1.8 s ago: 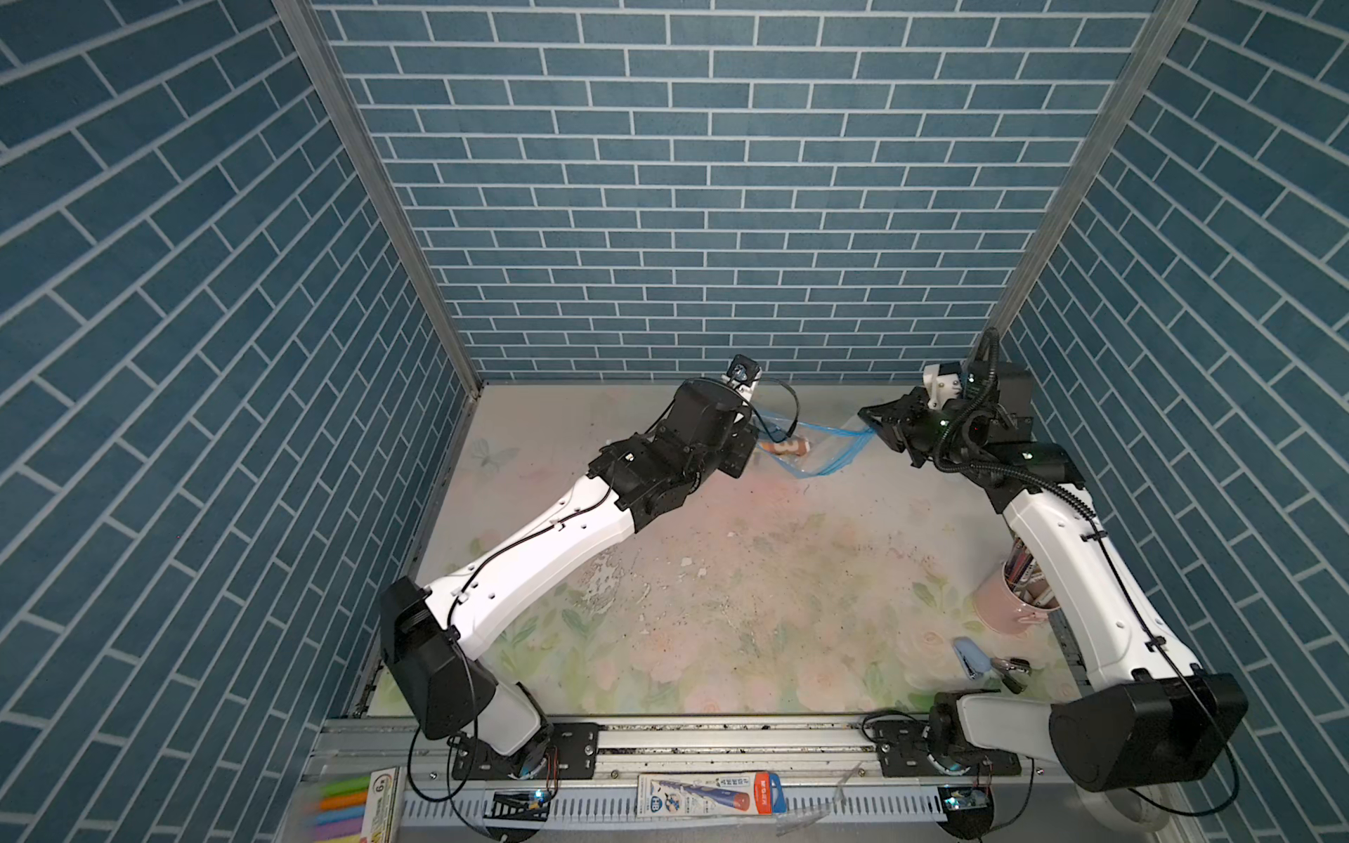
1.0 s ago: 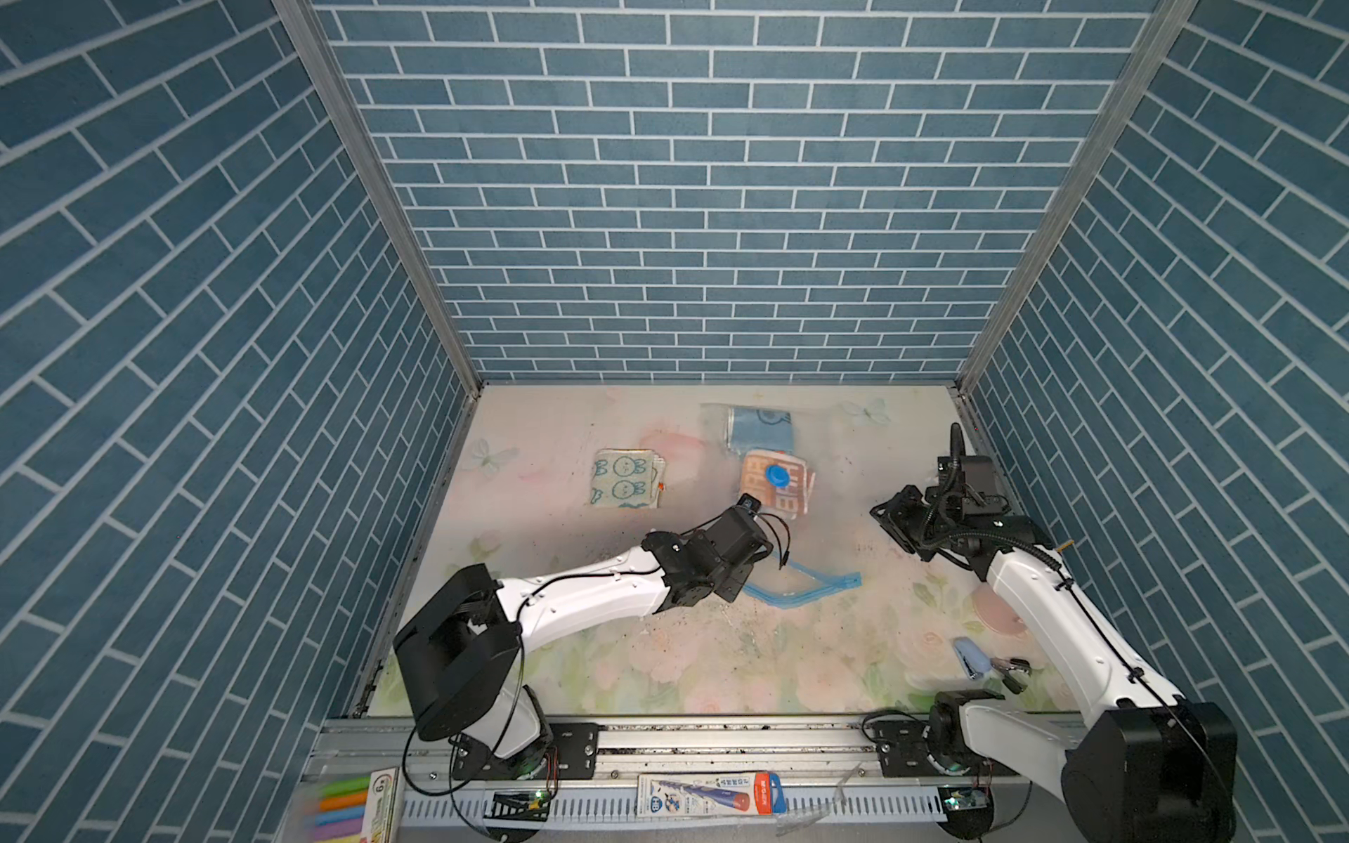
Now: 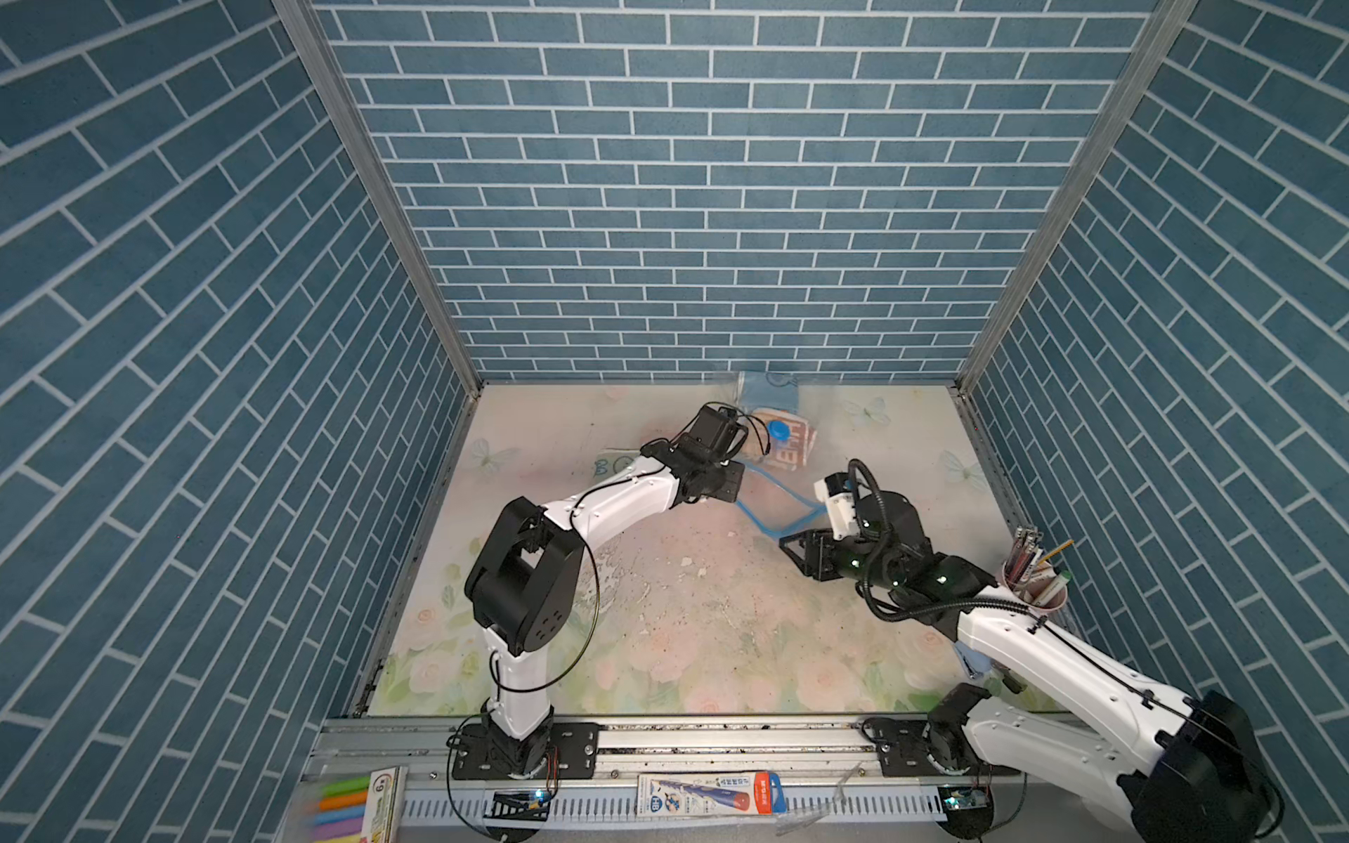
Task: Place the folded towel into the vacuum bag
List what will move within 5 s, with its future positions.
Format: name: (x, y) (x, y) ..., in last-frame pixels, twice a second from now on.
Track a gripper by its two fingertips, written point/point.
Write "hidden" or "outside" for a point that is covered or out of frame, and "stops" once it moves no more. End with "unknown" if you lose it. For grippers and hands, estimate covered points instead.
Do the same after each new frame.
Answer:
cream folded towel with blue bunny print: (626, 478) (626, 478) (626, 478) (626, 478) (626, 478) (629, 482) (663, 501) (727, 532) (785, 563) (798, 571) (799, 571)
clear vacuum bag with blue zipper: (778, 449) (776, 436) (773, 428) (771, 426) (771, 426) (771, 426) (771, 426) (769, 430) (763, 445) (753, 457) (739, 478)
orange patterned folded towel: (778, 440) (776, 437) (774, 436) (774, 436) (774, 436) (774, 436) (774, 436) (770, 436) (764, 441) (756, 448) (741, 464)
blue folded towel: (769, 394) (769, 394) (769, 394) (769, 394) (769, 394) (769, 394) (769, 394) (768, 394) (764, 397) (758, 402) (736, 414)
left gripper: (740, 464)/(744, 470) (727, 438)/(730, 445) (722, 419)/(724, 425) (722, 410)/(724, 417) (723, 409)/(725, 415) (723, 409)/(725, 415) (720, 410)/(723, 416) (714, 416)/(716, 422) (710, 438)/(712, 445) (702, 458)/(704, 464) (690, 499)/(692, 505)
right gripper: (778, 542)/(799, 567) (702, 543)/(725, 570) (654, 523)/(677, 553) (637, 497)/(655, 531) (633, 489)/(645, 522) (643, 494)/(649, 522) (683, 515)/(685, 535) (748, 542)/(748, 561) (817, 565)/(815, 589) (846, 507)/(847, 534) (812, 491)/(823, 508)

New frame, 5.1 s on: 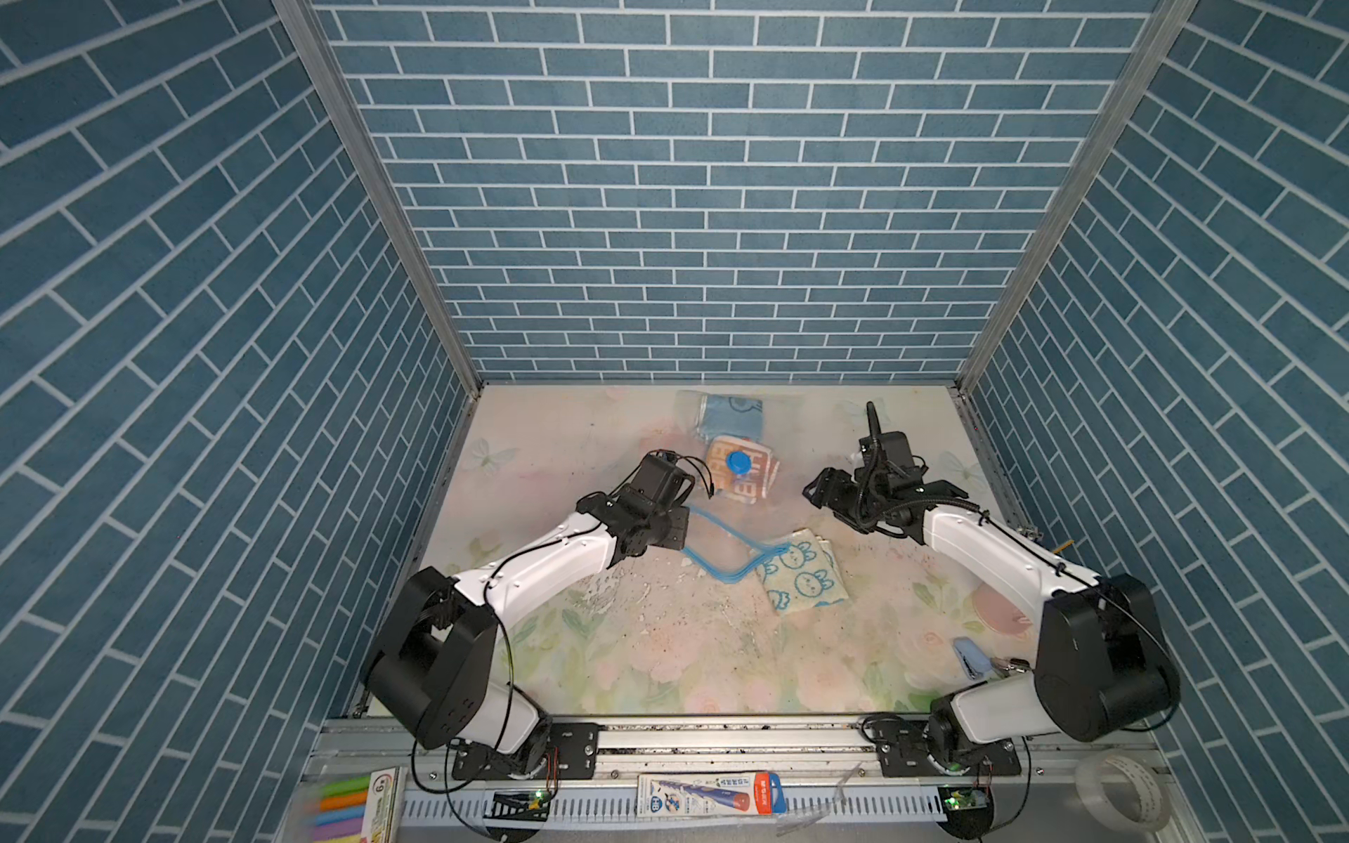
cream folded towel with blue bunny print: (799, 571) (799, 571) (799, 571) (799, 571) (799, 571) (799, 571) (799, 571) (799, 568) (812, 559) (832, 549) (833, 537)
clear vacuum bag with blue zipper: (736, 483) (736, 487) (730, 486) (708, 483) (714, 483) (718, 478) (719, 476) (719, 475) stops
orange patterned folded towel: (738, 468) (735, 473) (726, 474) (698, 472) (702, 472) (704, 468) stops
blue folded towel: (731, 417) (723, 421) (708, 425) (666, 428) stops
left gripper: (687, 508)/(689, 514) (695, 527)/(698, 534) (708, 541)/(712, 548) (715, 548)/(719, 554) (729, 543)/(733, 550) (730, 528)/(735, 534) (728, 521)/(732, 528) (727, 519)/(731, 525) (727, 517)/(731, 524) (730, 514)/(734, 520) (744, 506)/(748, 513)
right gripper: (803, 491)/(816, 506) (781, 497)/(798, 512) (772, 487)/(790, 500) (748, 470)/(765, 481) (810, 470)/(825, 484) (829, 515)/(829, 534) (818, 542)/(812, 566) (812, 553)/(806, 568) (825, 550)/(819, 560) (844, 544)/(841, 551) (847, 533)/(846, 539)

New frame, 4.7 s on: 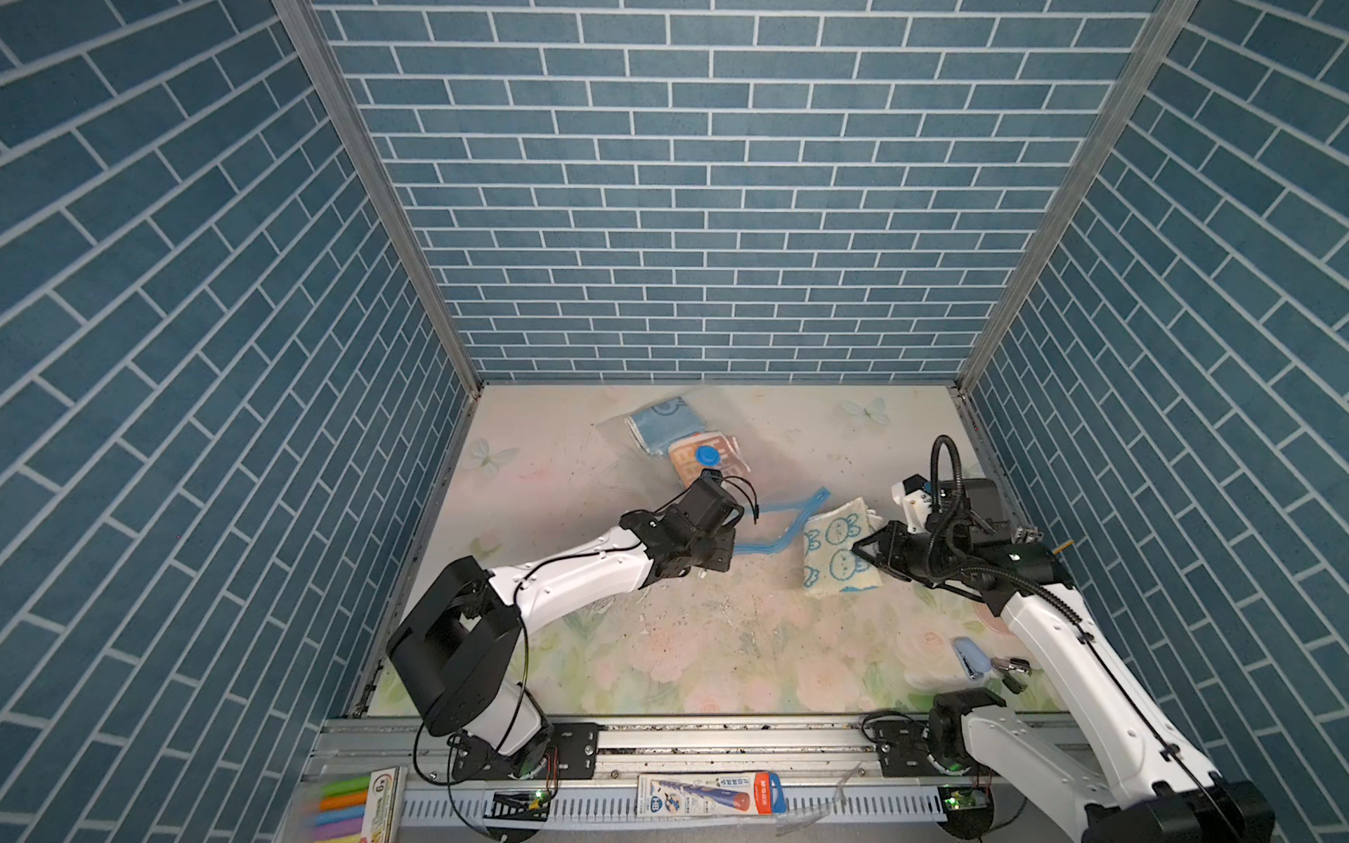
cream folded towel with blue bunny print: (841, 548) (827, 528) (813, 507) (804, 506) (795, 505) (783, 503) (776, 499) hidden hidden (748, 518) (744, 525)
left gripper: (736, 510)/(740, 516) (751, 503)/(755, 509) (766, 496)/(770, 502) (777, 493)/(781, 499) (785, 491)/(789, 497) (786, 491)/(790, 497) (782, 487)/(786, 493) (782, 487)/(786, 493) (777, 489)/(782, 495) (763, 510)/(767, 517) (730, 551)/(740, 560)
right gripper: (854, 544)/(851, 550) (841, 523)/(841, 530) (829, 503)/(831, 509) (820, 499)/(823, 505) (809, 496)/(813, 503) (796, 490)/(800, 499) (787, 486)/(792, 495) (785, 489)/(789, 500) (782, 488)/(789, 507) (817, 493)/(829, 517) (838, 507)/(851, 528)

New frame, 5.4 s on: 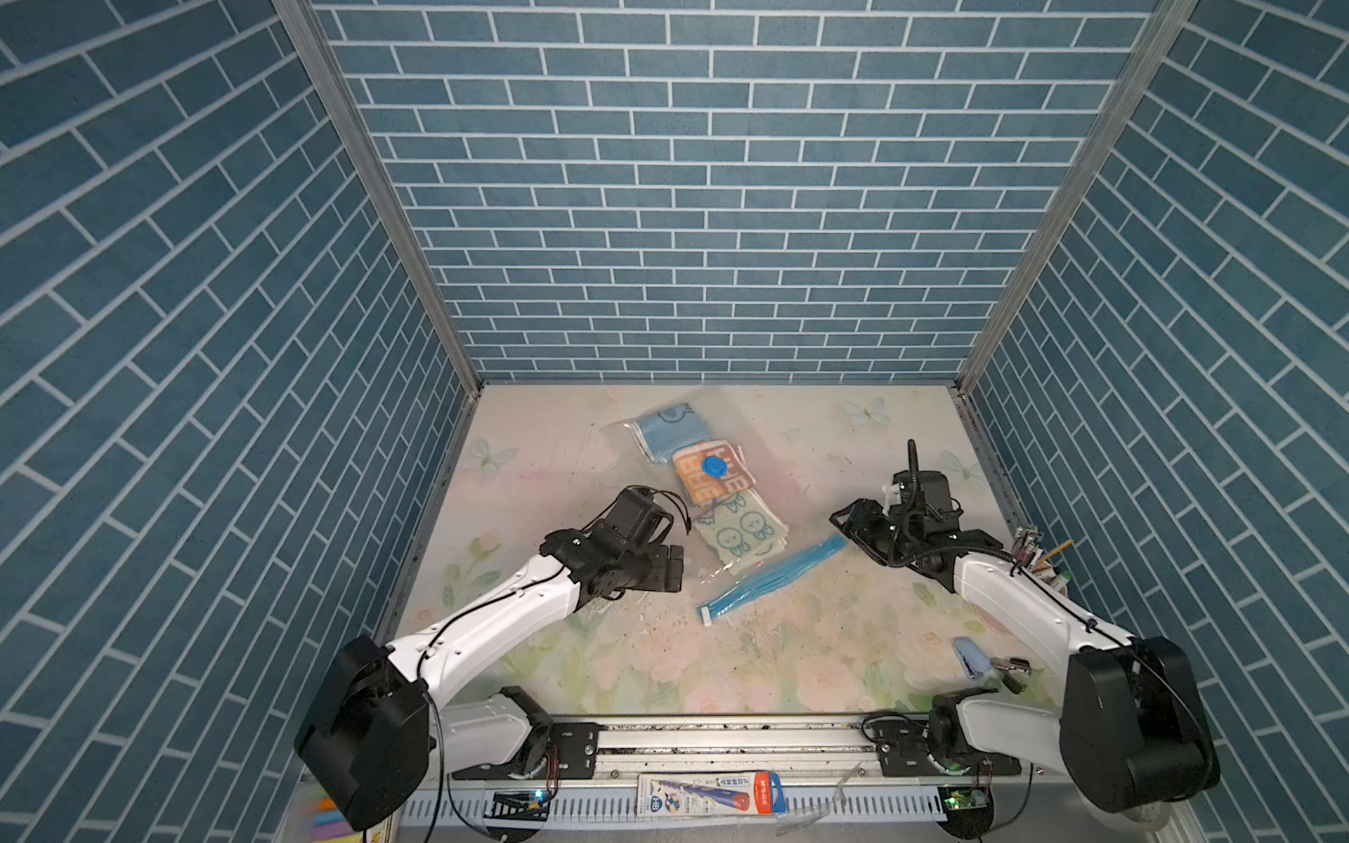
cream folded towel with blue bunny print: (742, 529) (742, 529) (742, 529) (737, 528) (729, 526) (719, 525) (715, 525) (715, 525) (716, 524) (729, 521) (753, 517)
left gripper: (677, 552)/(681, 584) (680, 552)/(685, 573) (683, 552)/(689, 563) (675, 549)/(680, 563) (665, 567)/(670, 581) (666, 586)/(667, 599) (672, 578)/(669, 591) (670, 569)/(666, 581) (669, 568)/(668, 579) (693, 563)/(694, 574) (737, 558)/(739, 569)
right gripper: (830, 516)/(847, 535) (827, 527)/(842, 545) (824, 537)/(837, 554) (817, 540)/(827, 550) (809, 539)/(816, 546) (798, 540)/(805, 546) (793, 543)/(799, 549) (793, 542)/(799, 549) (793, 536)/(802, 547) (804, 526)/(821, 547) (829, 541)/(846, 564)

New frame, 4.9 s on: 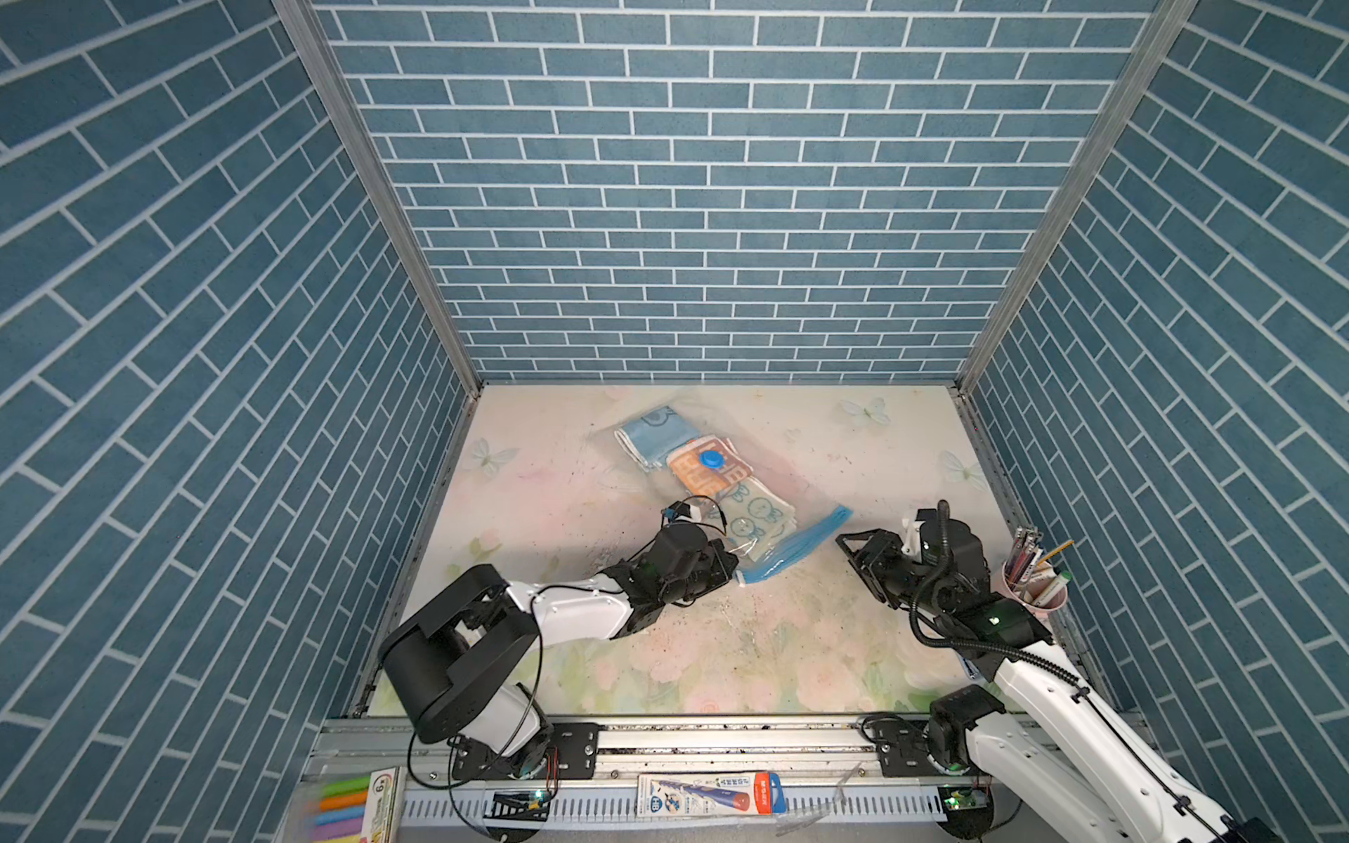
right gripper: (835, 537)/(851, 561) (807, 555)/(822, 578) (778, 573)/(792, 596) (763, 582)/(776, 604) (757, 585)/(770, 606) (751, 589)/(763, 608) (748, 590)/(760, 607) (747, 590)/(756, 602) stops

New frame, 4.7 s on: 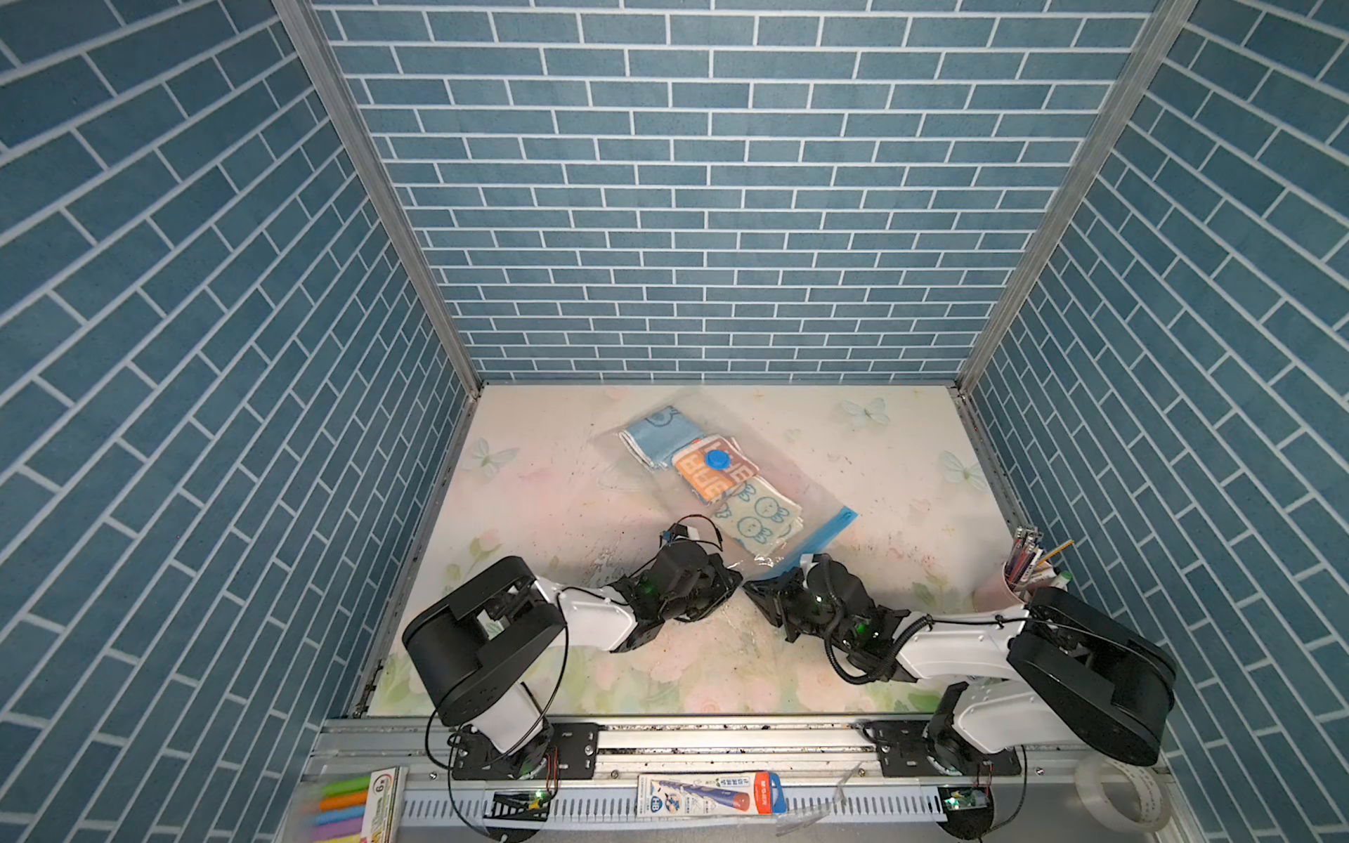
left gripper: (742, 573)/(742, 582) (740, 572)/(738, 580) (735, 572)/(734, 580) (721, 577)/(721, 586) (708, 585)/(708, 593) (703, 584)/(703, 593) (704, 577)/(704, 585) (707, 572)/(706, 580) (713, 565)/(711, 574) (718, 558)/(718, 566) (725, 551)/(724, 560)
right gripper: (742, 584)/(750, 594) (748, 579)/(756, 594) (754, 575)/(764, 596) (755, 573)/(768, 596) (745, 569)/(758, 585) (740, 570)/(749, 580) (738, 571)/(747, 580) (739, 571)/(748, 580) (735, 569)/(744, 581) (730, 565)/(740, 582) (725, 563)/(735, 583)

